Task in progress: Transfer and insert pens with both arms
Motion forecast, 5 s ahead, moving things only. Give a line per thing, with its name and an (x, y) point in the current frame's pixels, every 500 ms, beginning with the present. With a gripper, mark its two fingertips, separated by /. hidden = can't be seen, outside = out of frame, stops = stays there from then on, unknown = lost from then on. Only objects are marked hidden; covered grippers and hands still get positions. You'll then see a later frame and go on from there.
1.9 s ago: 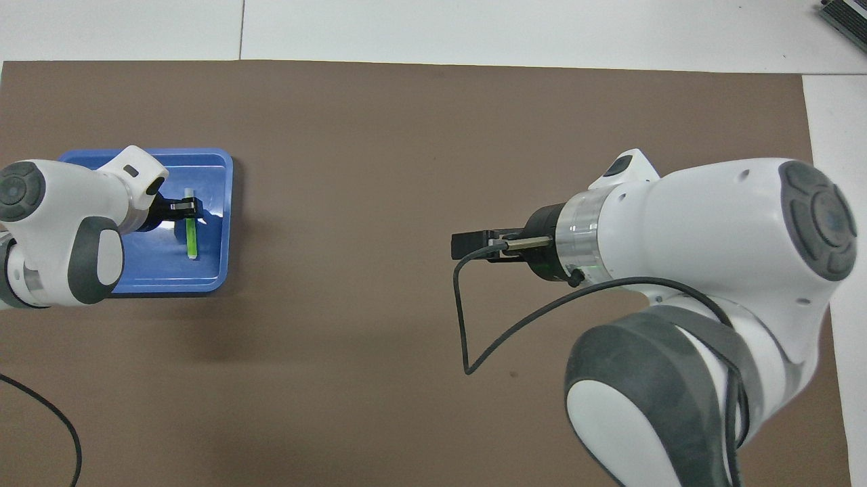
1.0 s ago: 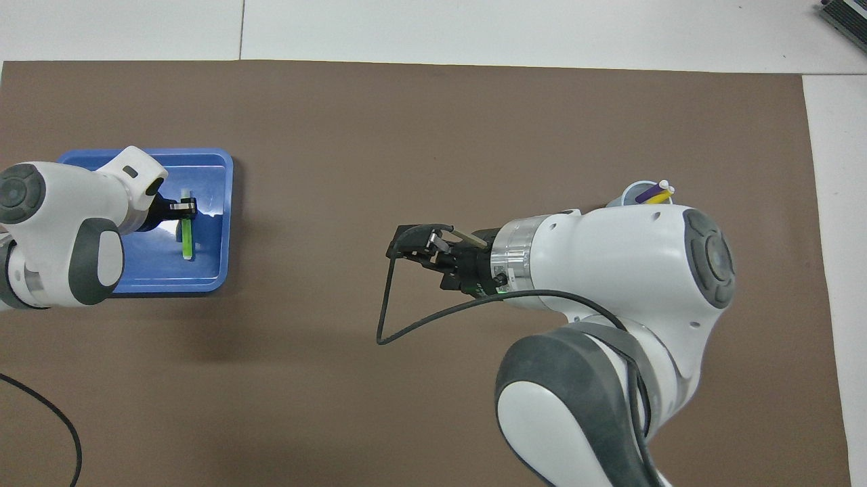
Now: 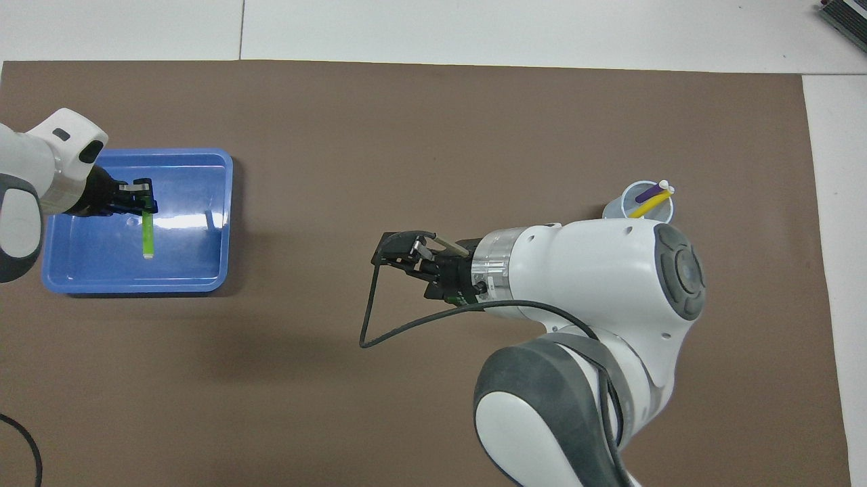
green pen: (148, 221) (156, 247) (198, 260) (288, 245) (325, 240) (346, 241) stops
robot's left gripper: (152, 205)/(142, 207) (158, 222)/(148, 226) (200, 237)/(191, 245) (282, 228)/(278, 240) (322, 227)/(321, 239) (339, 228)/(338, 240) stops
robot's right gripper: (426, 290)/(377, 259) (425, 290)/(377, 259) (416, 289)/(371, 253) (410, 293)/(364, 256) (393, 289)/(348, 250) (361, 279)/(323, 246) (367, 267)/(329, 243) (383, 249)/(348, 230) (376, 252)/(345, 233) (364, 246)/(353, 239) (363, 245)/(354, 240)

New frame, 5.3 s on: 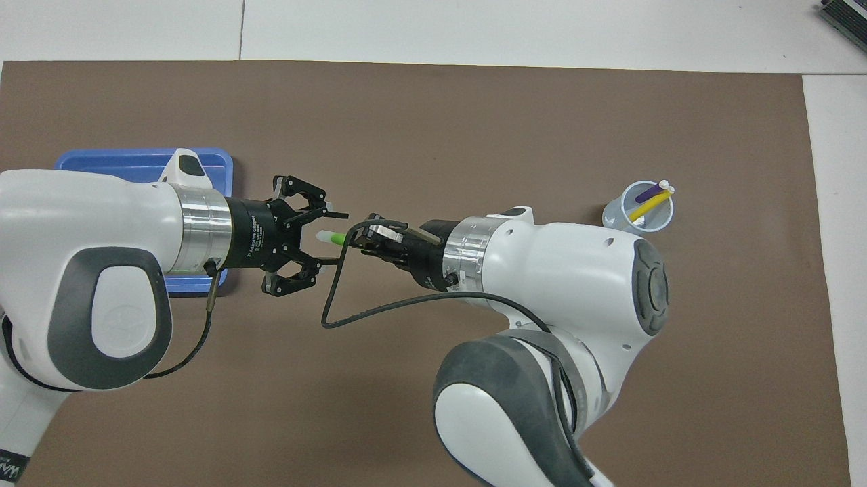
green pen: (351, 241) (388, 241) (473, 232) (562, 208) (629, 180) (649, 180) (645, 205) (639, 217) stops
robot's left gripper: (341, 215)/(337, 256) (323, 196)/(317, 262) (293, 201)/(265, 259) (235, 214)/(174, 235) (193, 211)/(129, 221) (136, 209)/(71, 219) (134, 211)/(70, 220) (104, 202)/(39, 211) (89, 189)/(19, 197) (106, 193)/(38, 201) (142, 194)/(75, 200)
robot's right gripper: (363, 246)/(353, 240) (395, 243)/(385, 240) (482, 231)/(472, 234) (566, 202)/(557, 210) (640, 173)/(634, 183) (658, 174)/(653, 184) (664, 174)/(655, 192) (669, 167)/(649, 204) (668, 199)/(624, 246) (669, 218)/(617, 258) (666, 232)/(610, 261)

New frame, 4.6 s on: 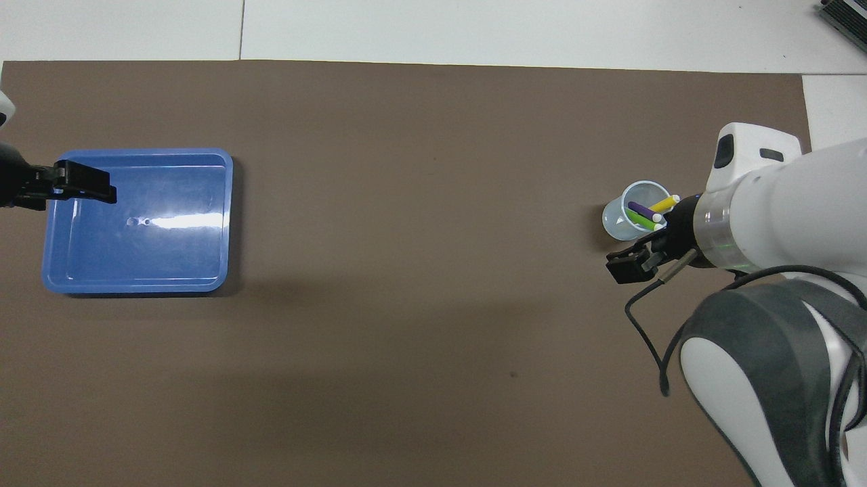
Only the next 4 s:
robot's left gripper: (110, 194)/(43, 201) (139, 194)/(72, 199) (132, 193)/(64, 199) stops
robot's right gripper: (667, 222)/(614, 260) (672, 238)/(615, 265) (714, 236)/(653, 259) (760, 225)/(697, 241) (761, 225)/(698, 241) (764, 224)/(700, 241) stops

